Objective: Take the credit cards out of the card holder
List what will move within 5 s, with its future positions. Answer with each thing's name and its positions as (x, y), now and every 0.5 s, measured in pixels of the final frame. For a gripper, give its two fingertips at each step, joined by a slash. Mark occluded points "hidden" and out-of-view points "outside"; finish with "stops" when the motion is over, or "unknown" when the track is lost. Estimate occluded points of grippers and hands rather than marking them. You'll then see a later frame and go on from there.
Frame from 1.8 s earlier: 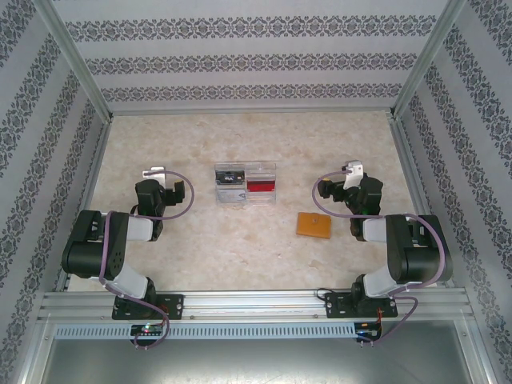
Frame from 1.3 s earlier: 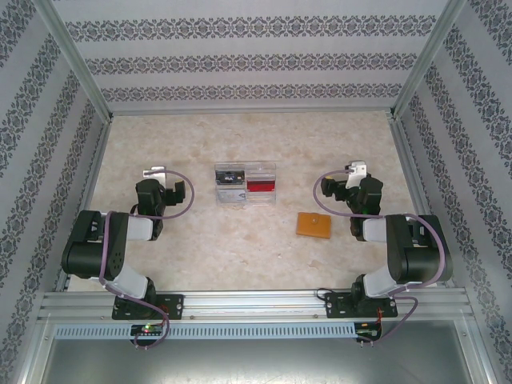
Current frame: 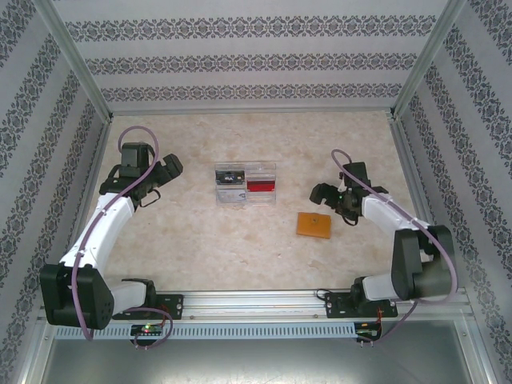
orange card holder: (314, 225) (309, 228) (290, 238) (288, 238) (288, 238) (288, 238) (284, 236) (274, 237) (264, 239) stops
robot's left gripper: (151, 179)/(176, 165) (153, 181)/(178, 167) (155, 185)/(180, 171) (159, 187)/(183, 174) (158, 188)/(183, 175) (163, 190)/(188, 178) (201, 210)/(226, 202) (227, 229)/(241, 224) (247, 240)/(256, 237) (255, 238)/(255, 238) (253, 239)/(253, 239)
robot's right gripper: (315, 197)/(339, 209) (297, 211)/(321, 218) (276, 236)/(301, 241) (283, 230)/(300, 229) (287, 235)/(297, 232) (288, 237)/(294, 235) (292, 236)/(292, 236) (277, 233)/(278, 233) (266, 235)/(267, 235) (269, 235)/(269, 235) (283, 231)/(284, 231)

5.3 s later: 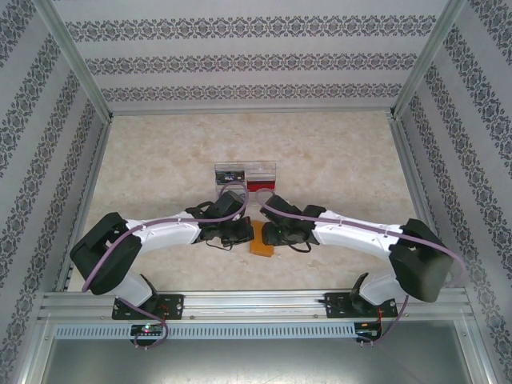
robot's left gripper: (252, 238)/(253, 238) (252, 238)/(253, 238) (252, 237)/(252, 236) (239, 239)/(257, 236) (226, 228)/(248, 224) (224, 228)/(244, 225) (223, 229)/(243, 228) (230, 234)/(243, 234) (238, 236)/(246, 236) (245, 233)/(251, 233) (249, 235)/(255, 235)
robot's right gripper: (268, 237)/(279, 236) (263, 239)/(273, 238) (275, 235)/(275, 235) (284, 233)/(284, 233) (261, 226)/(262, 226) (265, 226)/(265, 226) (264, 224)/(264, 224) (292, 223)/(293, 223) (300, 229)/(307, 229) (281, 229)/(297, 228) (280, 227)/(281, 227)

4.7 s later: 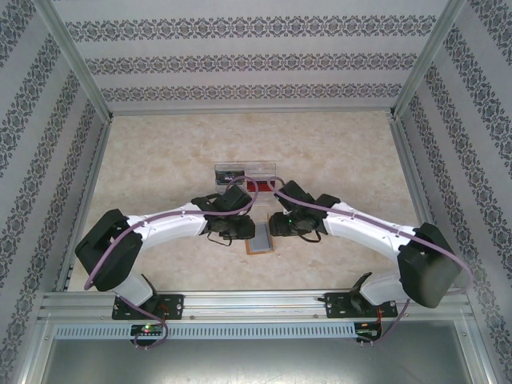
orange card holder: (260, 236) (262, 235) (262, 235) (262, 235) (261, 236) (258, 237) (257, 236) (257, 237) (245, 246) (239, 248) (236, 248)
robot's left gripper: (246, 235)/(252, 234) (251, 236)/(257, 235) (251, 236)/(260, 236) (259, 233)/(267, 232) (243, 222)/(253, 221) (239, 223)/(251, 223) (252, 203)/(263, 204) (268, 217)/(276, 220) (241, 228)/(249, 231) (225, 233)/(234, 234) (211, 242)/(217, 242)
robot's right gripper: (275, 228)/(287, 228) (284, 229)/(285, 229) (285, 231)/(286, 231) (285, 232)/(287, 232) (281, 231)/(282, 230) (272, 229)/(286, 224) (285, 235)/(303, 233) (291, 245)/(304, 244) (285, 248)/(298, 247) (263, 255)/(266, 255) (254, 254)/(255, 253)

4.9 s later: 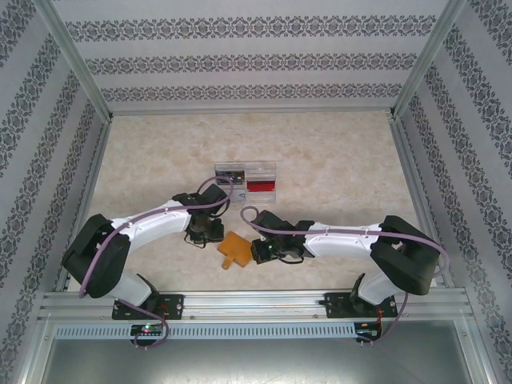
orange card holder: (236, 249) (238, 247) (244, 246) (244, 246) (245, 245) hidden hidden hidden hidden hidden (226, 235)
robot's left gripper: (211, 239)/(218, 239) (214, 249)/(220, 249) (220, 252)/(229, 252) (229, 245)/(242, 251) (228, 252)/(239, 262) (233, 250)/(233, 251) (237, 244)/(239, 245) (228, 239)/(243, 253) (237, 239)/(247, 250) (243, 238)/(245, 241) (230, 235)/(231, 235)
robot's right gripper: (255, 254)/(256, 254) (255, 242)/(257, 242) (253, 222)/(256, 221) (274, 230)/(281, 229) (277, 233)/(284, 233) (280, 235)/(287, 235) (279, 235)/(287, 235) (282, 237)/(291, 237) (284, 239)/(293, 240) (284, 239)/(293, 240) (274, 238)/(284, 239)

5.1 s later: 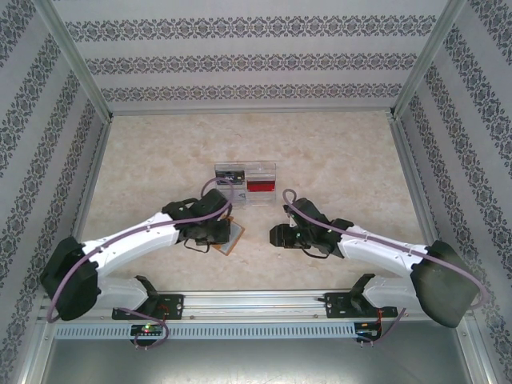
orange card holder: (226, 235) (229, 234) (224, 233) (215, 233) (205, 233) (205, 228) (210, 219) (238, 215) (245, 224) (240, 230) (238, 231)
robot's left gripper: (225, 237)/(226, 237) (224, 235)/(224, 234) (236, 222)/(236, 221) (214, 230)/(217, 227) (204, 235)/(205, 233) (206, 228)/(207, 228) (212, 215)/(212, 215) (238, 208)/(239, 207) (245, 220)/(246, 219) (236, 226)/(237, 224) (221, 226)/(230, 217)
robot's right gripper: (272, 238)/(281, 238) (260, 235)/(269, 235) (264, 227)/(273, 228) (256, 232)/(264, 233) (243, 231)/(252, 232) (231, 226)/(239, 228) (231, 224)/(238, 227) (257, 218)/(263, 222) (267, 224)/(273, 227) (246, 230)/(250, 232) (237, 231)/(241, 232)

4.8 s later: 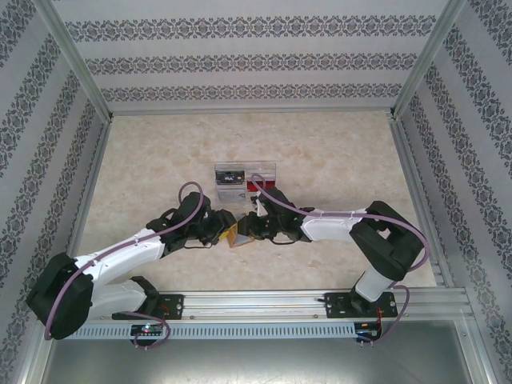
orange card holder: (238, 232) (238, 230) (233, 231) (228, 233) (226, 235) (226, 235) (226, 235) (241, 231) (232, 237) (239, 238) (227, 239)
robot's left gripper: (228, 231)/(236, 222) (216, 225)/(228, 216) (206, 233)/(215, 229) (201, 241)/(205, 240) (200, 242)/(203, 241) (200, 241)/(204, 241) (200, 242)/(204, 241) (207, 227)/(225, 222) (204, 222)/(219, 217) (210, 225)/(223, 220) (211, 228)/(223, 224)
robot's right gripper: (237, 230)/(241, 232) (231, 231)/(235, 232) (232, 230)/(237, 231) (248, 220)/(255, 222) (248, 228)/(254, 229) (247, 228)/(249, 228) (247, 228)/(247, 228) (261, 219)/(261, 219) (245, 226)/(245, 226) (255, 226)/(255, 226) (240, 227)/(240, 227)

